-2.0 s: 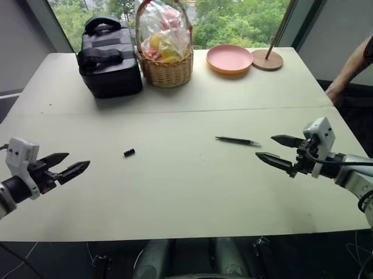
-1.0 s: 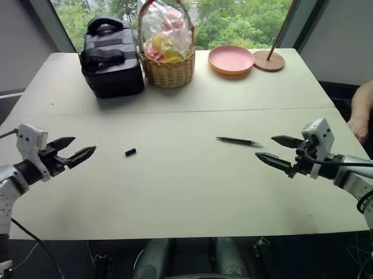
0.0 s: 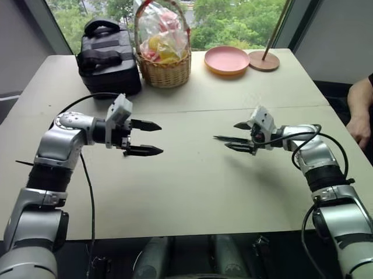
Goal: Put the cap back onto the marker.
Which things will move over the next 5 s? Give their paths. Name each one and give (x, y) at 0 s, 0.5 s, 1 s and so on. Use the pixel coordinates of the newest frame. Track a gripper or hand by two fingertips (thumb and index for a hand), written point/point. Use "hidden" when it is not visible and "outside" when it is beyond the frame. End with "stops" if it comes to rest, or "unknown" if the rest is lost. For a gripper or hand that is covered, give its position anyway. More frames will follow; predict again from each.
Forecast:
black marker: (234, 140) (231, 139) (228, 140) (221, 122) (200, 147) (199, 151) (198, 156) (197, 154) (207, 148) (206, 145) (205, 145)
small black marker cap: (129, 153) hidden hidden (122, 153) (128, 151) (128, 151) (127, 152) (127, 152) (152, 139) (173, 138) (170, 144)
left gripper: (162, 128)/(164, 151) (162, 134)/(167, 156) (160, 138)/(166, 158) (110, 120)/(126, 137) (113, 141)/(128, 156) (120, 142)/(133, 158) (127, 142)/(137, 159) (130, 149)/(132, 153) (154, 137)/(155, 141) (176, 136)/(176, 141) (172, 142)/(173, 146)
right gripper: (233, 126)/(224, 144) (227, 134)/(222, 149) (223, 136)/(221, 140) (216, 118)/(214, 122) (195, 143)/(192, 147) (193, 147)/(191, 152) (192, 152)/(189, 156) (192, 150)/(189, 155) (203, 145)/(201, 149) (198, 142)/(197, 146) (197, 142)/(196, 146)
human hand on the left: (364, 148)/(356, 144) (356, 141)/(349, 138) (344, 129)/(336, 126) (346, 131)/(340, 129) (352, 135)/(347, 133) (351, 135)/(346, 133) (351, 135)/(345, 134) (351, 136)/(345, 134) (352, 137)/(347, 135) stops
human hand on the right: outside outside outside (360, 144)/(362, 157) (370, 152)/(368, 156) (369, 151)/(368, 160) (367, 150)/(369, 164) (365, 153)/(369, 164) (366, 150)/(365, 156) (365, 150)/(369, 161) (367, 151)/(367, 158)

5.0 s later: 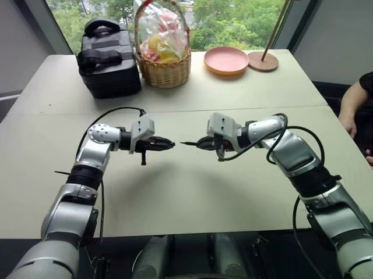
black marker: (205, 145) (202, 145) (203, 144) (202, 144) (201, 141) (200, 142) (200, 144) (200, 144) (198, 142) (199, 137) (200, 137)
small black marker cap: (170, 144) (175, 142) (170, 141) (177, 141) (179, 140) (178, 141) (179, 143) (179, 142) (177, 139) (178, 135) (179, 135)
left gripper: (172, 142)/(173, 146) (178, 141)/(178, 145) (173, 139)/(173, 143) (180, 139)/(180, 144) (181, 138)/(182, 142) (180, 138)/(181, 142) (181, 141)/(181, 145) (181, 140)/(181, 144) (179, 138)/(180, 142) (180, 133)/(181, 137) (182, 131)/(183, 138)
right gripper: (197, 142)/(196, 146) (194, 142)/(192, 146) (195, 140)/(194, 144) (195, 141)/(194, 145) (194, 139)/(194, 143) (193, 139)/(192, 143) (193, 141)/(192, 145) (194, 141)/(192, 145) (192, 139)/(191, 143) (193, 135)/(192, 139) (194, 134)/(193, 138)
human hand on the right: (367, 151)/(367, 158) (363, 153)/(369, 163) (368, 151)/(369, 160) (367, 151)/(367, 158) (365, 149)/(366, 159) (365, 150)/(366, 160) (366, 154)/(369, 164) (367, 157)/(369, 166) stops

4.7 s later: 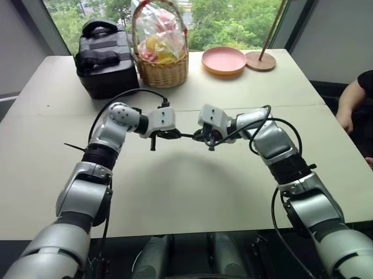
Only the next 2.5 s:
black marker: (199, 137) (201, 136) (202, 135) (218, 131) (235, 137) (252, 142)
small black marker cap: (178, 135) (180, 135) (182, 134) (201, 129) (222, 130) (244, 131)
left gripper: (181, 133)/(181, 137) (183, 129)/(184, 138) (186, 126)/(187, 139) (180, 122)/(181, 141) (165, 126)/(170, 145) (149, 129)/(159, 148)
right gripper: (193, 134)/(192, 138) (194, 134)/(193, 138) (196, 133)/(195, 137) (214, 128)/(213, 133) (234, 129)/(231, 137) (254, 129)/(249, 141)

